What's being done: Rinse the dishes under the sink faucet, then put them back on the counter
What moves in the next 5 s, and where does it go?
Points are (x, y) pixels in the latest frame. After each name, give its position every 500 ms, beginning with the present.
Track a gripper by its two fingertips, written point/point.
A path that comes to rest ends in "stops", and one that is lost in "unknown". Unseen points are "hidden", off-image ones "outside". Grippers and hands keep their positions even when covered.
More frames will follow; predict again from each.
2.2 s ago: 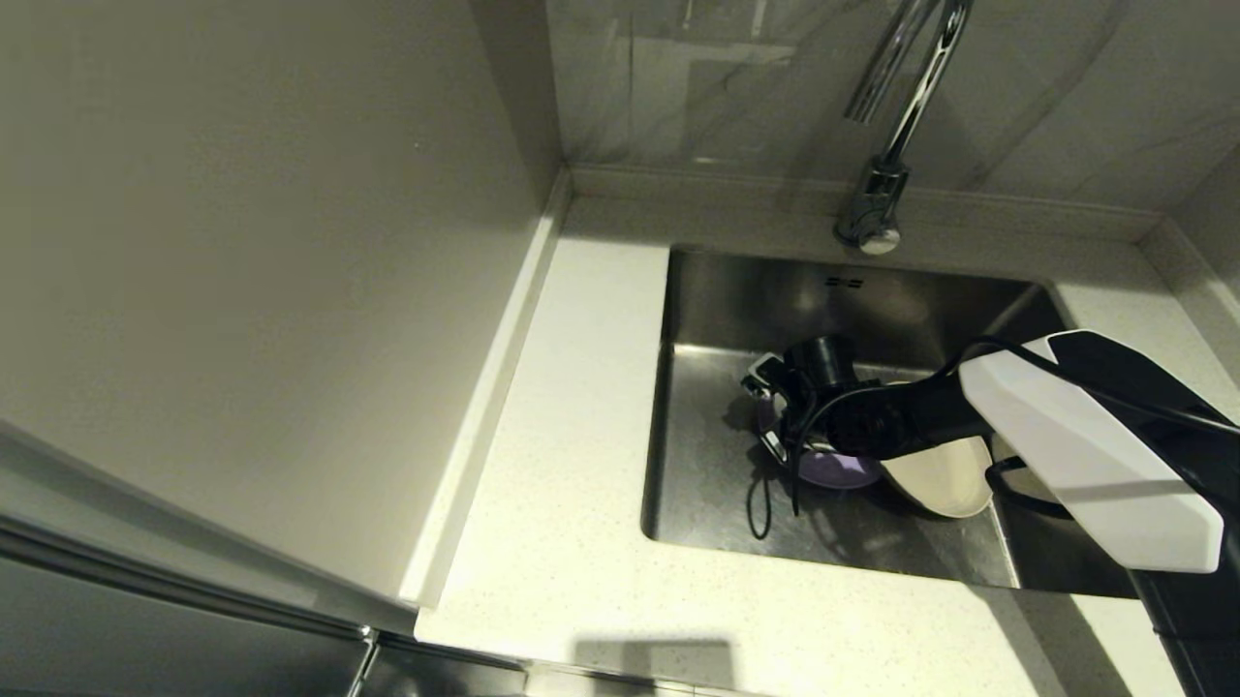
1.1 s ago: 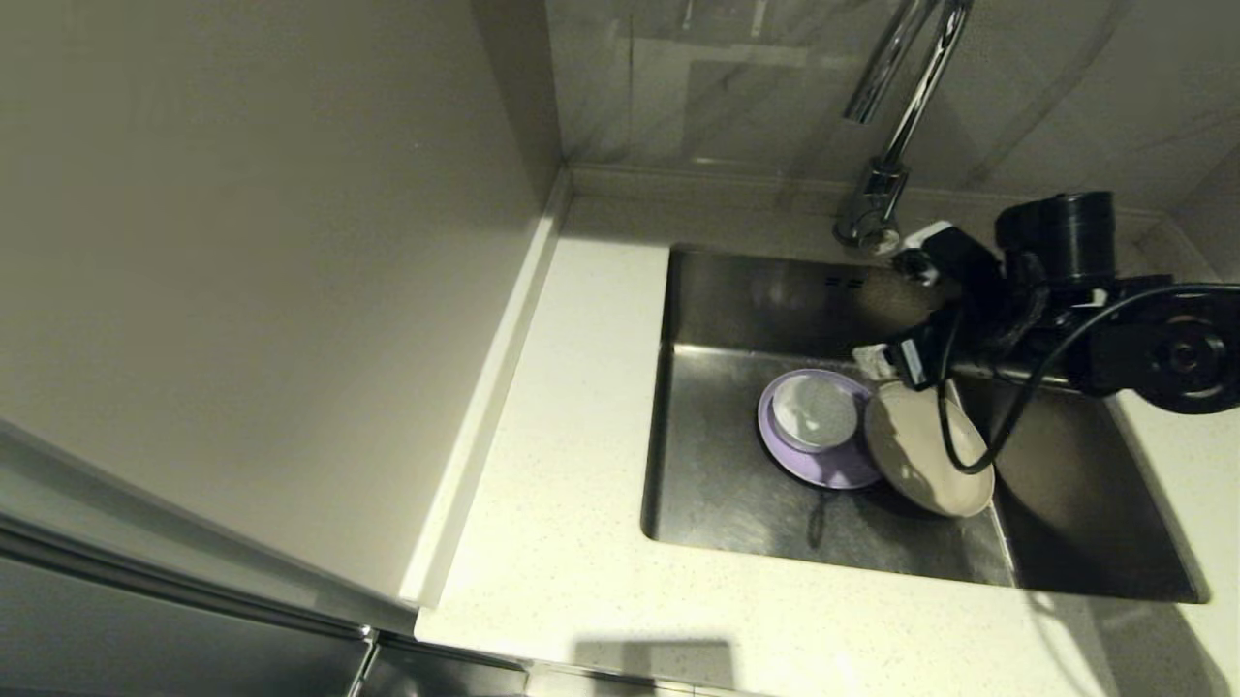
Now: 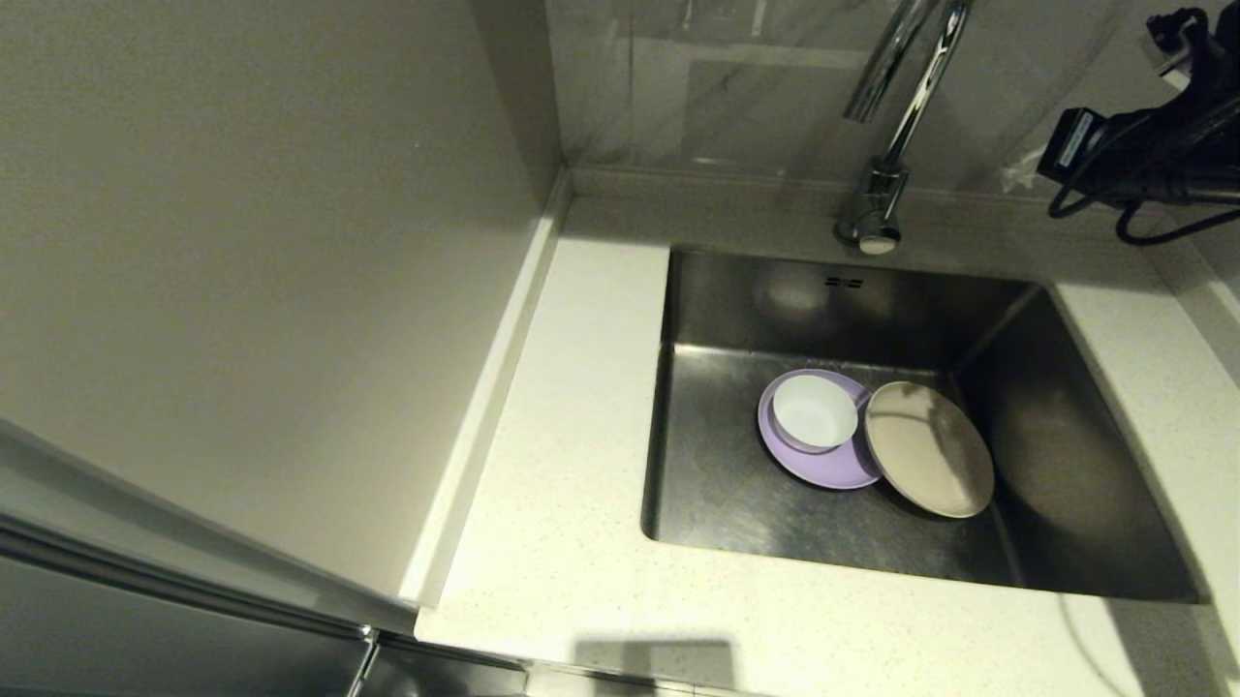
robot's right gripper: (1014, 165)/(1015, 165) (948, 132)/(949, 133) (933, 124)/(934, 125) (911, 156)/(912, 157) (902, 166)/(903, 166) (911, 173)/(912, 173) (926, 156)/(927, 156) (946, 203)/(947, 203) (1048, 347)/(1051, 347) (1121, 465)/(1124, 465) outside

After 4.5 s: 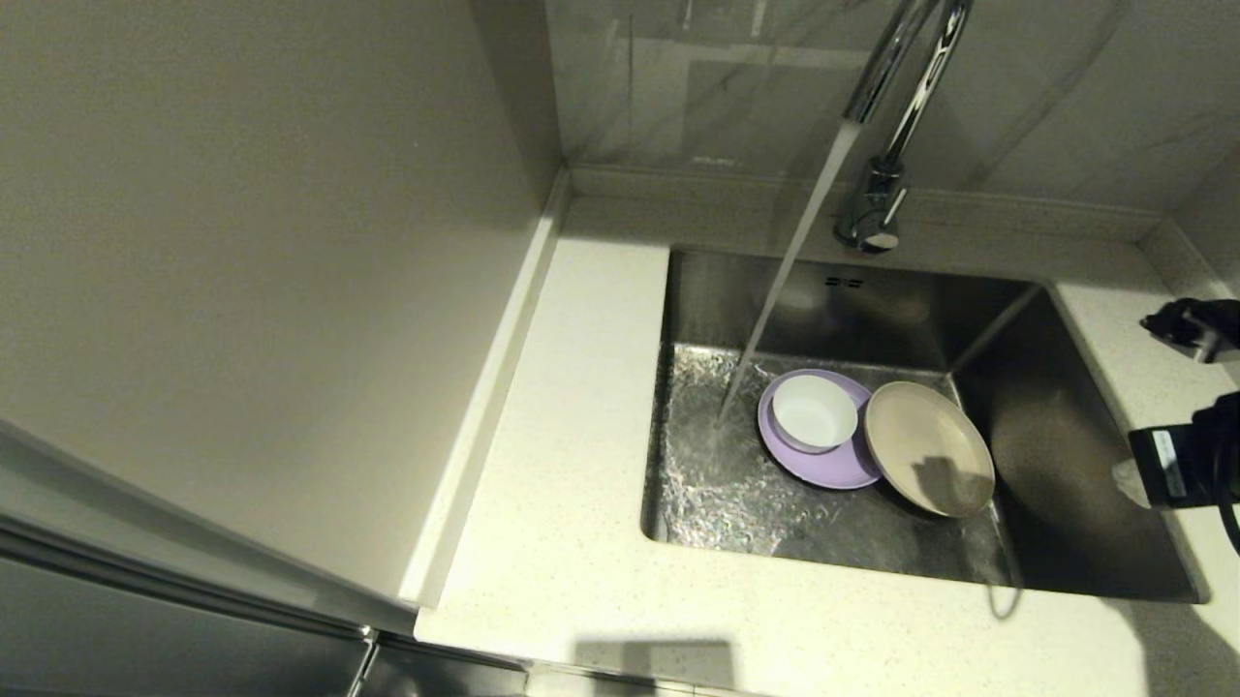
robot's right gripper: (1124, 470)/(1127, 470) outside outside outside stops

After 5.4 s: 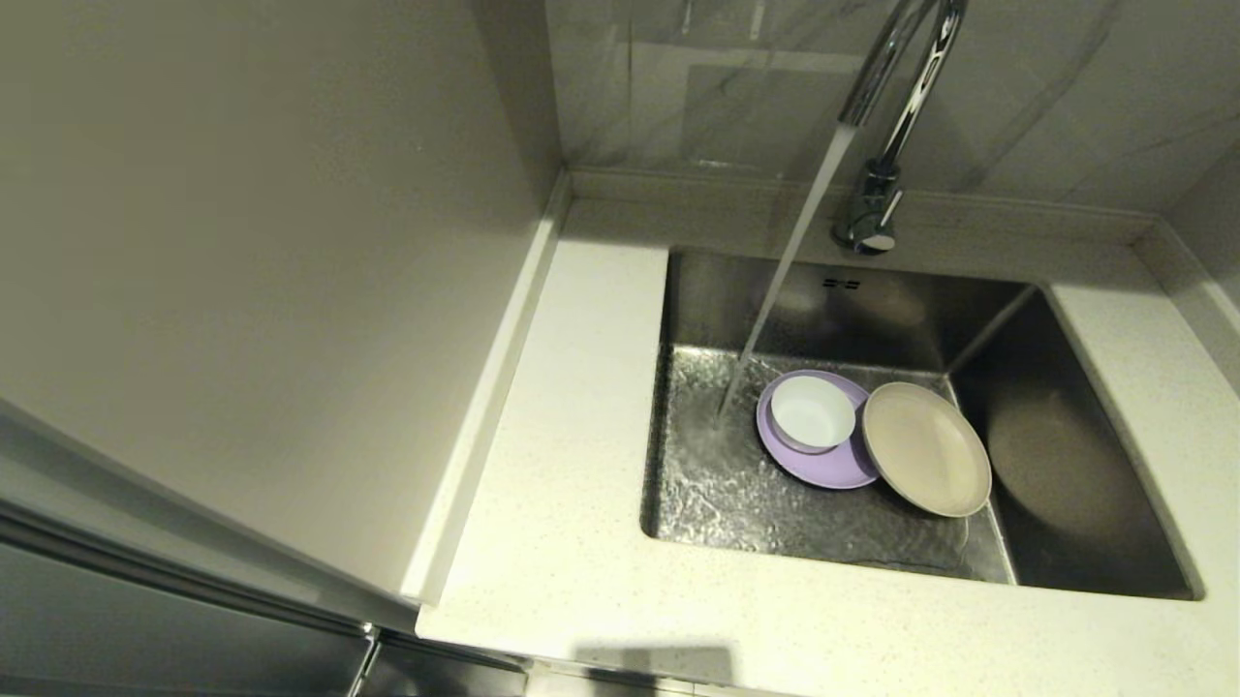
robot's right gripper: outside outside outside outside outside (1046, 388)/(1048, 388) (937, 292)/(938, 293) (896, 262)/(898, 263) (874, 225)/(875, 226) (880, 197)/(881, 198) (895, 153)/(895, 154)

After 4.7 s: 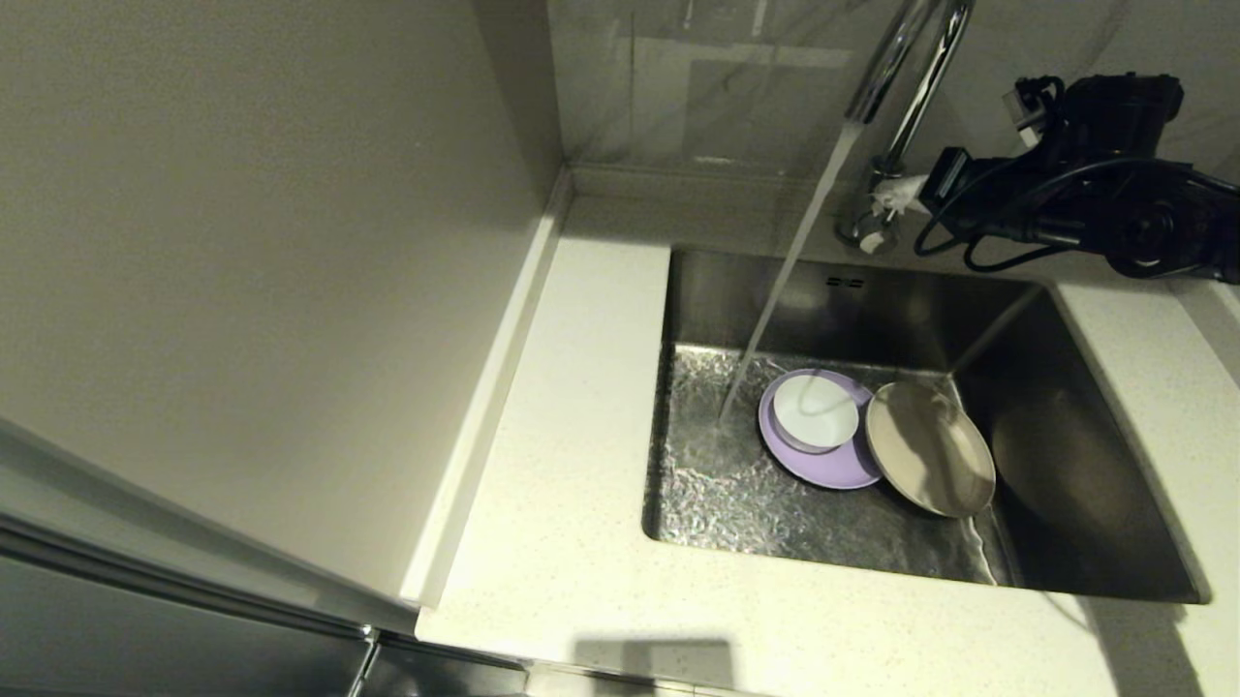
robot's right gripper: (890, 185)/(891, 186) (891, 151)/(892, 152) (944, 59)/(944, 60) (1007, 107)/(1008, 108) (1229, 256)/(1232, 256) outside (1227, 342)/outside (1101, 378)/(1174, 345) (1013, 422)/(1074, 377) (943, 449)/(997, 402) (892, 445)/(946, 402)

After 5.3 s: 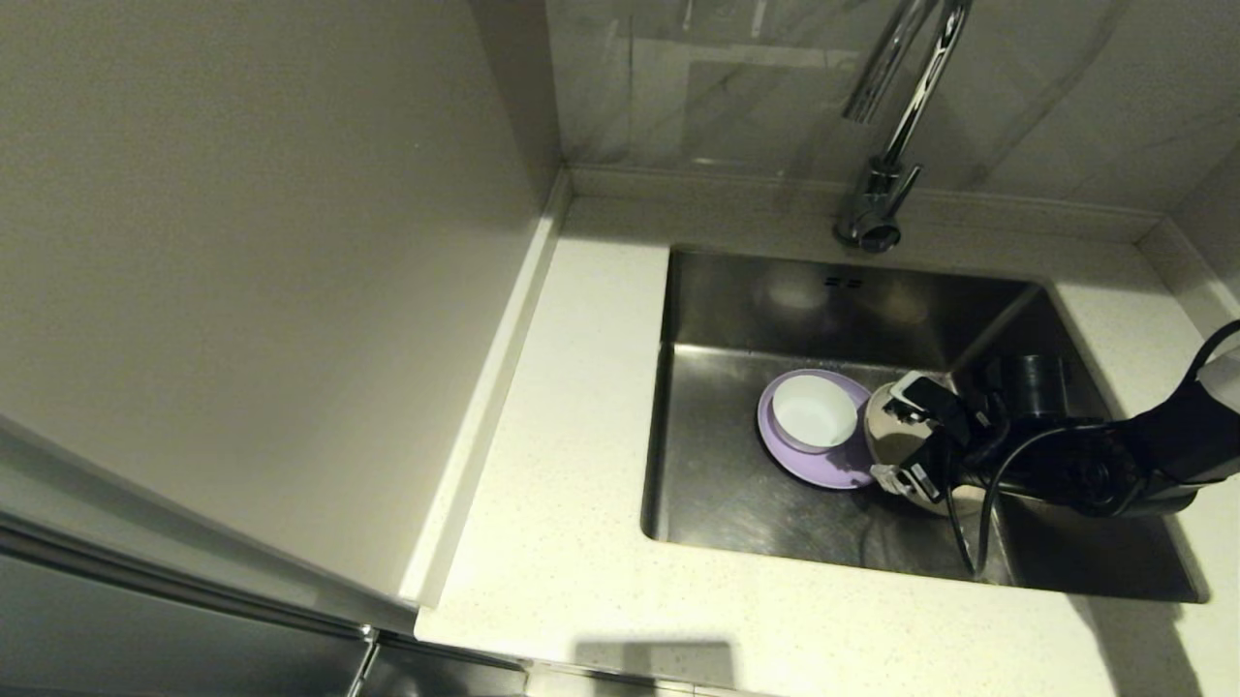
beige plate: (930, 449) (930, 449) (930, 449) (925, 443) (921, 419) (937, 391) (1004, 352) (1075, 298) (1112, 273) (1131, 266) (1138, 270)
purple plate: (821, 428) (821, 428) (821, 428) (821, 428) (812, 429) (794, 433) stops
small white bowl: (814, 412) (814, 412) (814, 412) (814, 412) (802, 416) (773, 425) stops
robot's right gripper: (877, 470)/(929, 427) (859, 483)/(909, 438) (851, 472)/(903, 430) (856, 450)/(890, 424) (871, 434)/(873, 432) (886, 397)/(888, 395) (940, 369)/(943, 367) (1000, 327)/(1003, 325) (1017, 300)/(1021, 299) (1044, 289)/(1048, 287) (1052, 294)/(1055, 292)

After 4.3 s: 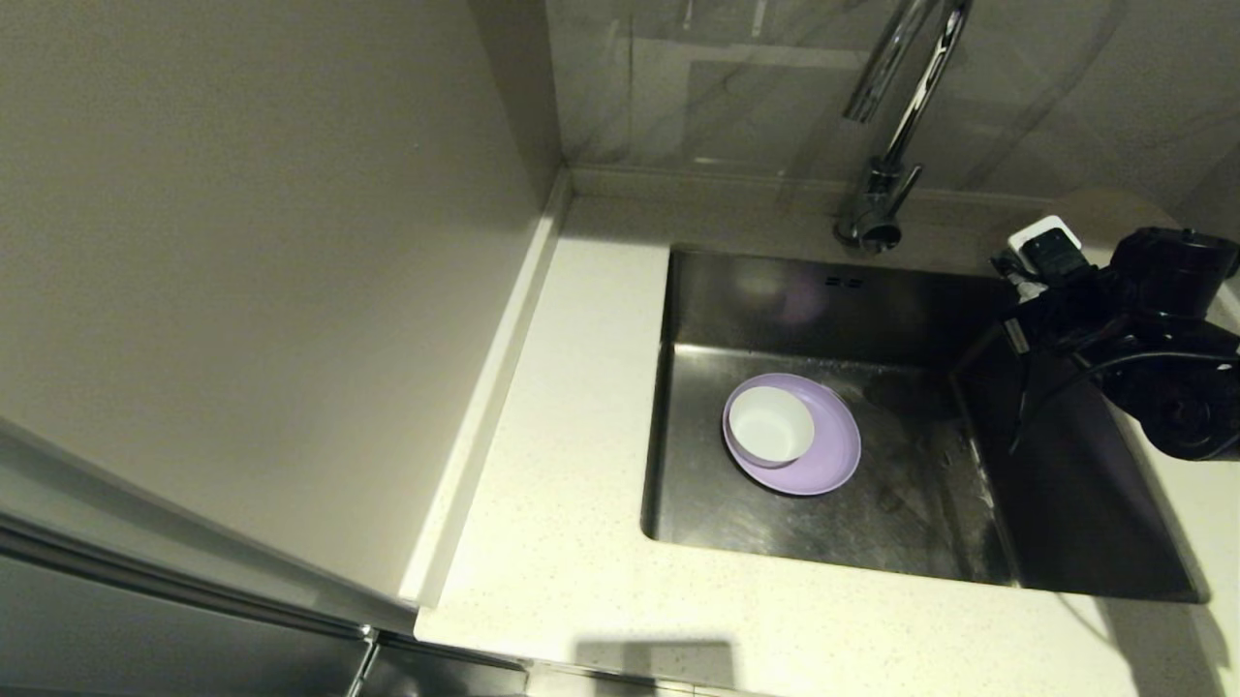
beige plate: (1128, 263) (1135, 268) (1141, 273) (1149, 276) (1151, 273) (1151, 269) (1151, 266) (1139, 273) (1125, 282) (1112, 290) (1112, 290)
robot's right gripper: (1029, 286)/(1033, 284) (1052, 293)/(1055, 292) (1052, 294)/(1055, 293) (1052, 297)/(1055, 296) (1057, 293)/(1060, 292) (1056, 290)/(1059, 289) (1057, 289)/(1060, 287) (1034, 296)/(1079, 275) (1027, 295)/(1099, 261) (1037, 257)/(1135, 217) (1036, 340)/(1125, 286)

